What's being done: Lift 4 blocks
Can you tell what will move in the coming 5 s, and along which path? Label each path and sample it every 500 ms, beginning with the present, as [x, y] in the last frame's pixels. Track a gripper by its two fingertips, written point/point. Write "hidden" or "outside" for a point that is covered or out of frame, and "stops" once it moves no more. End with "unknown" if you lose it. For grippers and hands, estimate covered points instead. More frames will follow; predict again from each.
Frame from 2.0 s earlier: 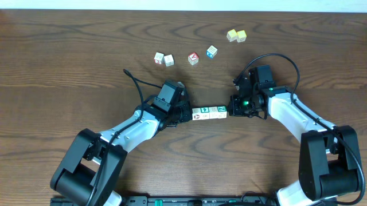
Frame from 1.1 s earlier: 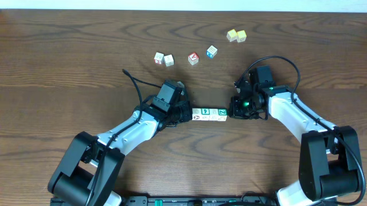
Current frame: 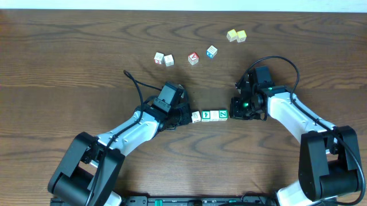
robot's left gripper: [192, 116]/[193, 116] [188, 114]/[189, 114] [191, 114]/[192, 114] [192, 114]/[193, 114] [192, 115]/[192, 115] [193, 113]/[194, 112] [192, 113]/[192, 113] [180, 115]/[186, 113] [171, 114]/[187, 109] [180, 110]/[180, 109] [179, 111]/[179, 111]
robot's right gripper: [230, 114]/[230, 114] [231, 114]/[231, 114] [230, 113]/[230, 113] [226, 114]/[226, 114] [225, 114]/[225, 114] [226, 114]/[226, 114] [226, 114]/[226, 114] [227, 118]/[237, 118] [230, 111]/[253, 116] [239, 113]/[239, 113] [234, 112]/[234, 112]

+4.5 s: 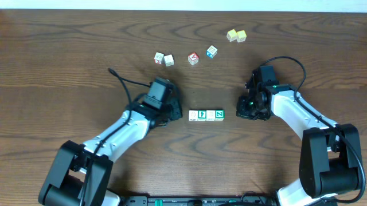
robot's left gripper: [180, 110]/[181, 109] [178, 111]/[179, 110] [187, 115]/[187, 115] [189, 115]/[190, 114] stops
robot's right gripper: [240, 113]/[240, 113] [235, 112]/[235, 112] [232, 112]/[232, 112] [227, 114]/[227, 114] [227, 115]/[227, 115] [223, 115]/[223, 115] stops

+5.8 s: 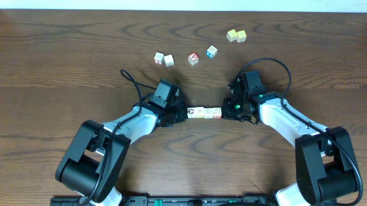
robot's right gripper: [222, 112]/[222, 112] [224, 115]/[224, 115] [227, 107]/[228, 107] [221, 113]/[221, 113] [218, 112]/[218, 112] [219, 112]/[219, 112] [230, 116]/[230, 116] [222, 114]/[222, 114] [216, 115]/[222, 115] [213, 105]/[229, 103] [218, 108]/[223, 108]

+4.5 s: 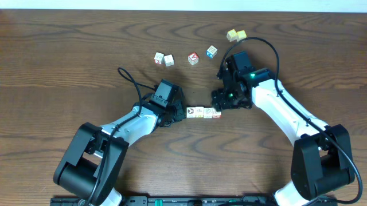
white block with green Z: [217, 113] [217, 113] [216, 113] [219, 113] [223, 114] [226, 115] [229, 116] [230, 116] [229, 116] [228, 115] [226, 114]
robot's right gripper: [213, 105]/[229, 103] [218, 108]/[223, 108] [218, 111]/[221, 111] [220, 112]/[223, 112] [237, 116]/[243, 116] [224, 114]/[241, 120] [226, 108]/[238, 127] [228, 101]/[235, 121] [229, 110]/[233, 122] [229, 109]/[234, 116] [225, 103]/[230, 106]

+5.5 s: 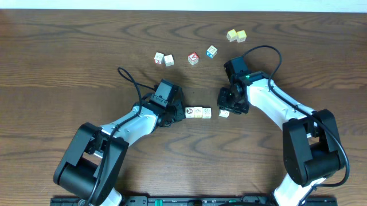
white block with green Z: [224, 112] [221, 110] [221, 110] [221, 110] [221, 110] [220, 113] [219, 115] [219, 116] [218, 116] stops
robot's right gripper: [221, 107]/[228, 109] [217, 106]/[225, 107] [215, 106]/[226, 108] [229, 97]/[229, 97] [226, 101]/[226, 101] [220, 106]/[220, 106] [217, 107]/[217, 107] [229, 101]/[229, 101] [228, 120]/[228, 120] [221, 119]/[221, 119] [222, 117]/[222, 117]

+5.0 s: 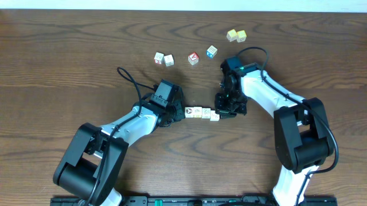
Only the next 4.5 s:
robot's right gripper: [222, 117]/[222, 117] [222, 126]/[222, 126] [215, 126]/[215, 126] [214, 123]/[214, 123] [215, 122]/[215, 122] [214, 122]/[214, 122] [210, 113]/[210, 113] [197, 99]/[197, 99] [196, 100]/[196, 100] [198, 104]/[198, 104]

